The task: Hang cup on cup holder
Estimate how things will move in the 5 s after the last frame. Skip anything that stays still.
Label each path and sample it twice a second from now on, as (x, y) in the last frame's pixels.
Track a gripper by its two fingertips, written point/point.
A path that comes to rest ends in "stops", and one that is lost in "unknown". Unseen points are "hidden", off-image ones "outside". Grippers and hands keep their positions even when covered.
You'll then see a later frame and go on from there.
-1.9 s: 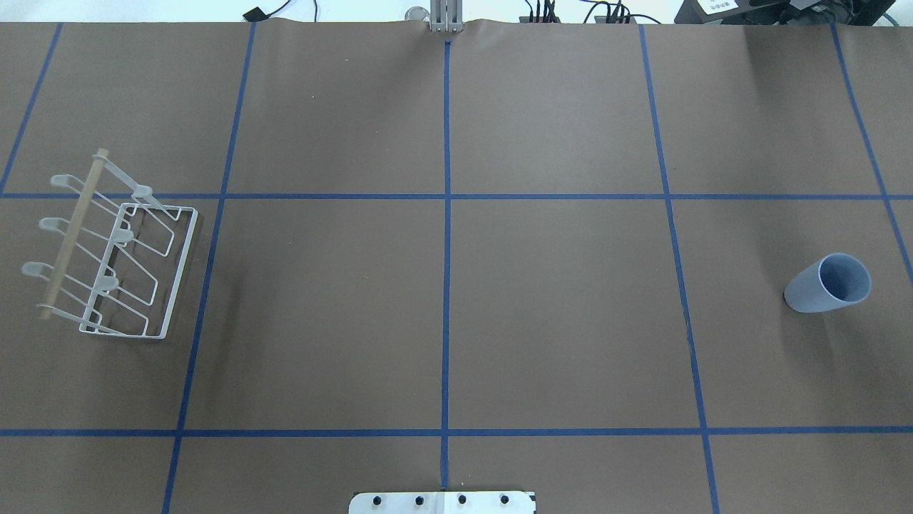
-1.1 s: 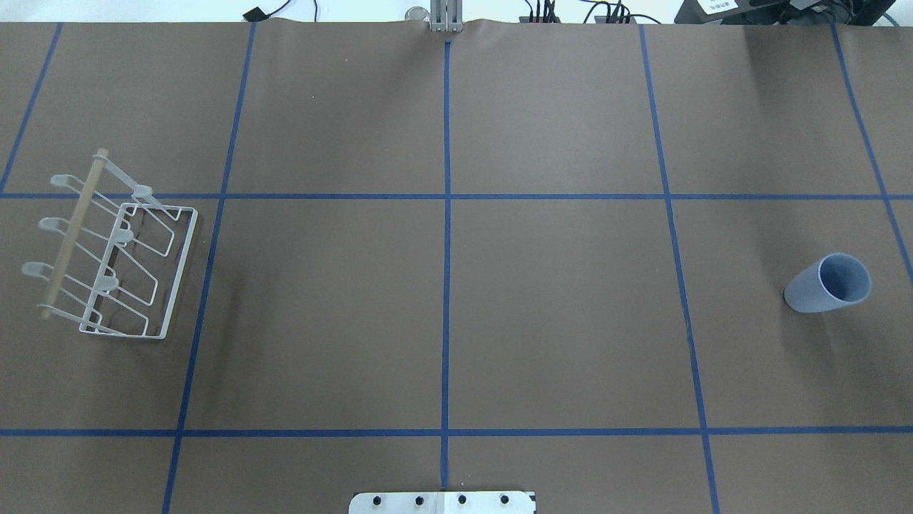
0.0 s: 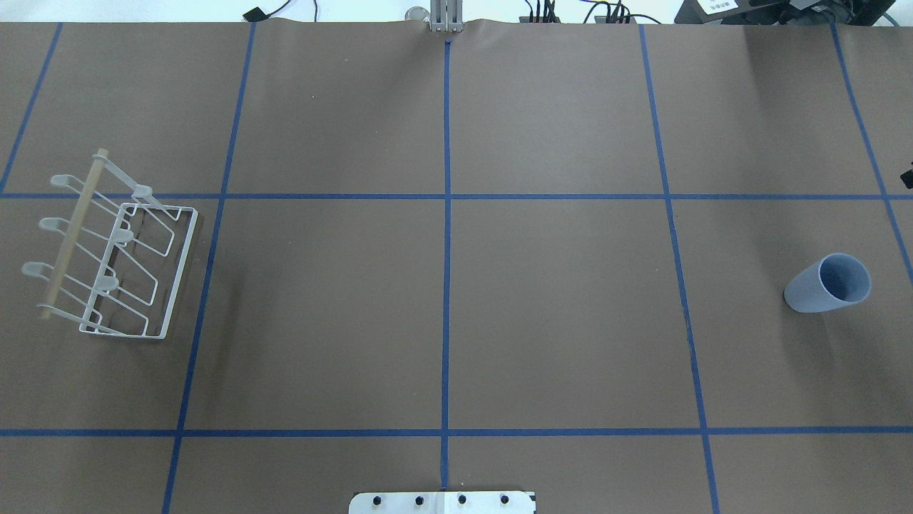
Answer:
light blue cup: (827, 283) (827, 283) (827, 283) (827, 283) (827, 283) (827, 282) (821, 268) (799, 228) (746, 178) (714, 160) (704, 158)
robot's left gripper: outside outside outside outside outside outside outside outside (38, 105)/(89, 109) (172, 117)/(216, 108) (241, 137)/(284, 122)
robot's right gripper: (903, 188)/outside (872, 216)/outside (857, 258)/(904, 239) (845, 277)/(887, 258) (834, 279)/(871, 262) (840, 281)/(857, 273) (845, 267)/(847, 266) (821, 229)/(823, 229) (765, 179)/(766, 179) (732, 160)/(733, 161) (722, 160)/(723, 160)

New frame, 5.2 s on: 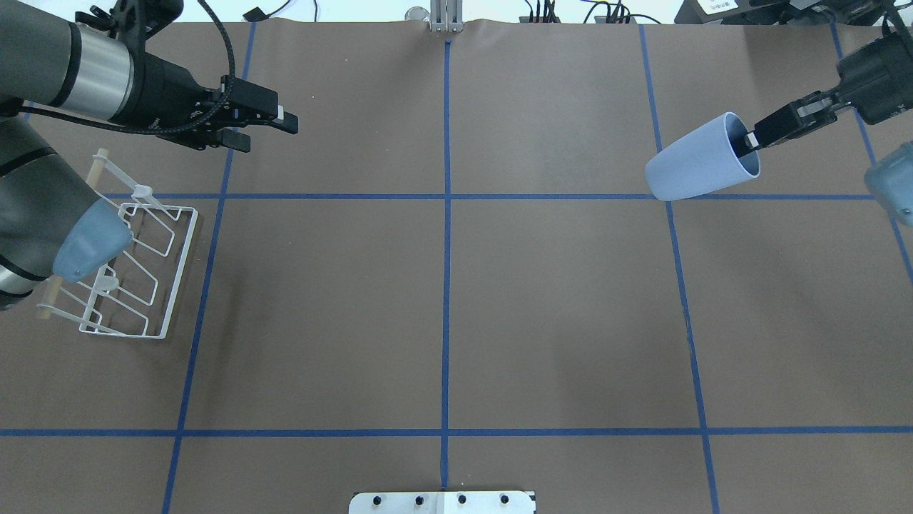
light blue cup: (703, 158) (647, 198) (551, 244) (485, 212) (451, 179) (441, 167) (434, 155) (441, 147) (447, 141) (442, 141) (446, 148)
robot's left gripper: (250, 142)/(292, 126) (254, 145)/(296, 128) (256, 146)/(298, 127) (304, 156)/(336, 123) (367, 160)/(382, 106) (387, 155)/(389, 89) (391, 158)/(387, 89) (397, 162)/(383, 88) (405, 170)/(391, 97) (411, 174)/(397, 101) (422, 179)/(412, 121)
robot's right gripper: (722, 158)/(723, 158) (677, 192)/(678, 192) (572, 259)/(574, 260) (507, 221)/(508, 222) (477, 200)/(478, 202) (465, 191)/(465, 194) (460, 180)/(460, 183) (469, 176)/(469, 179) (468, 174)/(468, 177) stops

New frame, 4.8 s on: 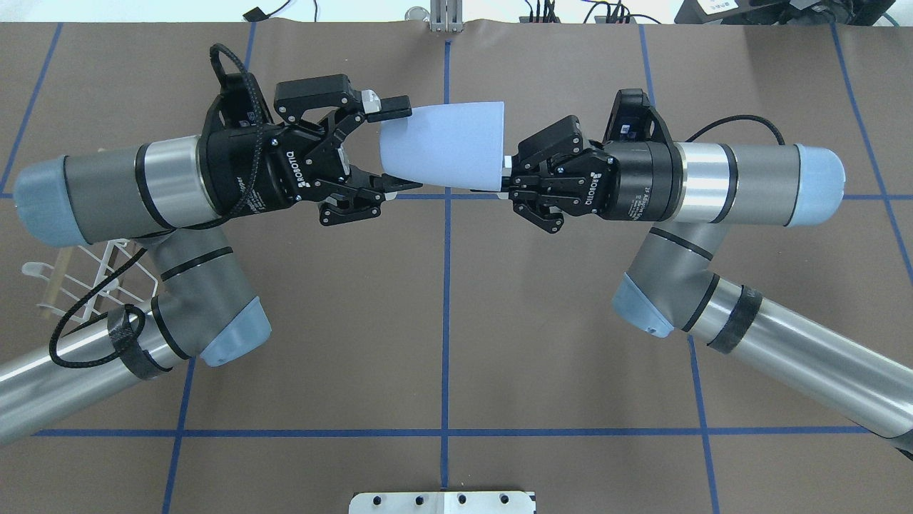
light blue cup: (444, 146) (450, 152) (421, 115) (350, 68) (261, 38) (173, 9) (154, 32) (135, 55) (116, 79) (113, 132) (127, 156)
robot's left gripper: (416, 177)/(403, 109) (426, 192)/(418, 139) (415, 167)/(403, 112) (321, 85)/(309, 29) (202, 29)/outside (132, 3)/outside (87, 13)/(128, 4) (76, 27)/(119, 21) (73, 62)/(121, 62) (70, 111)/(121, 118) (92, 137)/(141, 145)
robot's right gripper: (465, 176)/(465, 180) (464, 154)/(463, 191) (512, 136)/(503, 199) (622, 140)/(608, 185) (714, 138)/(715, 159) (811, 102)/(831, 109) (847, 95)/(878, 96) (862, 91)/(904, 84) (885, 96)/outside (882, 99)/outside (872, 105)/outside

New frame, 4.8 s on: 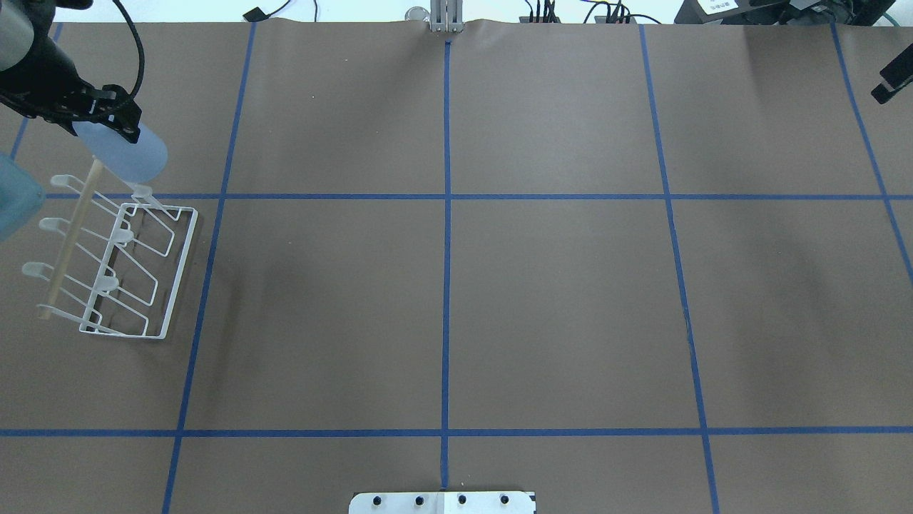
light blue cup: (123, 148) (136, 169) (136, 176) (137, 183) (134, 196) (145, 204) (157, 211) (162, 212) stops
robot's left gripper: (84, 129)/(134, 136) (101, 150)/(149, 158) (101, 156)/(149, 163) (101, 166)/(149, 174) (99, 176)/(146, 184) (103, 179)/(150, 187) (106, 175)/(158, 185) (21, 129)/(81, 151) outside outside outside
robot's right gripper: (875, 104)/outside (866, 110)/outside (860, 112)/(911, 90) (854, 111)/(905, 90) (854, 110)/(904, 89) (854, 109)/(905, 89) (858, 108)/(908, 87) (885, 99)/outside outside outside outside

